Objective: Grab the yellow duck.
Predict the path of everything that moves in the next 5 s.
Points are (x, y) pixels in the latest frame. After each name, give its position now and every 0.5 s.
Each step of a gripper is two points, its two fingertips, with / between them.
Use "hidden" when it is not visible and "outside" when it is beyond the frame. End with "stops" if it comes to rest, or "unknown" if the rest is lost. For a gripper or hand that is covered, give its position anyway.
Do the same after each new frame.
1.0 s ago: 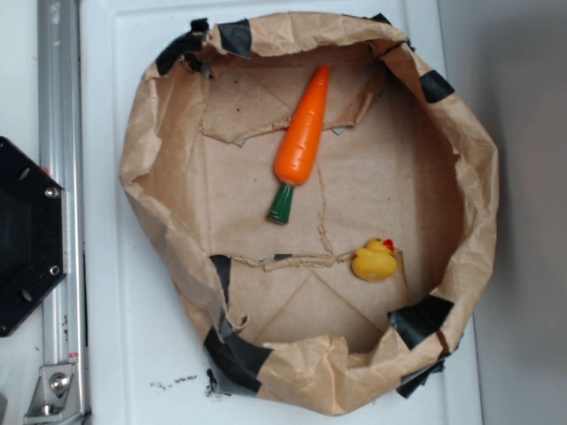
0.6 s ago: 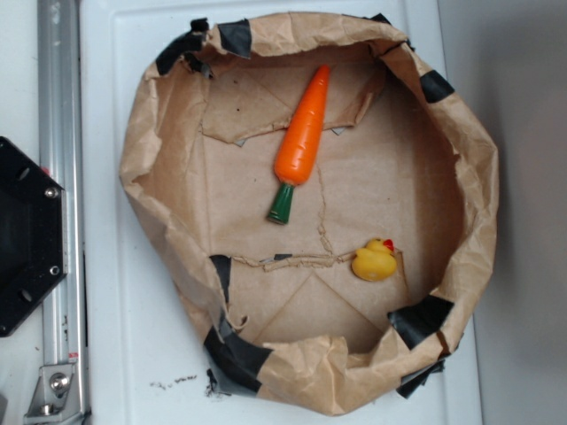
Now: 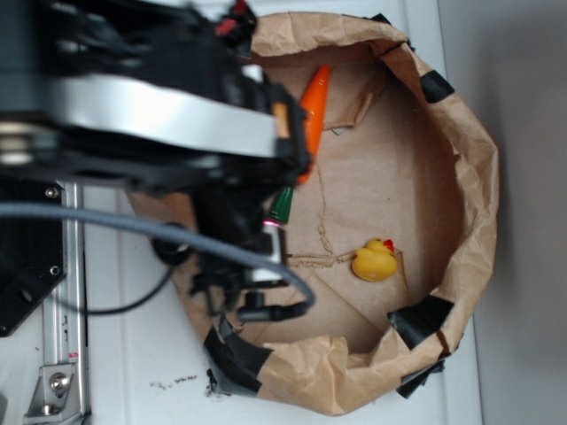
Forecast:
black robot gripper: (235, 111)/(235, 190) (303, 111)/(303, 190) (303, 111)/(303, 190) (342, 129)/(342, 205) (363, 135)/(363, 210) (377, 141)/(377, 216) (381, 152)/(381, 227) (385, 155)/(385, 230) (381, 155)/(381, 230) (385, 170)/(385, 245) (377, 226)/(368, 297)

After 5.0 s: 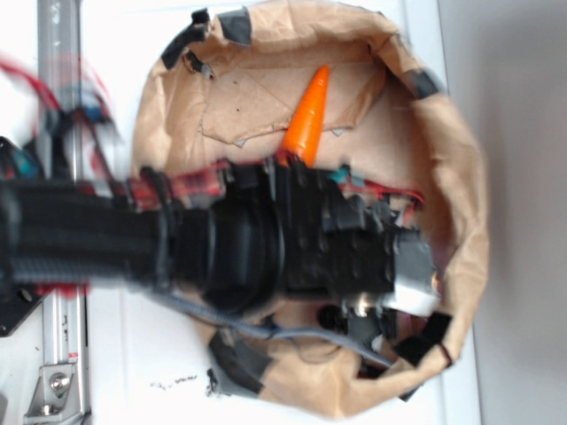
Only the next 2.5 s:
black robot gripper: (377, 226)/(368, 297) (378, 228)/(354, 299) (372, 228)/(346, 297) (362, 232)/(341, 288) (365, 243)/(353, 279) (346, 245)/(335, 278)

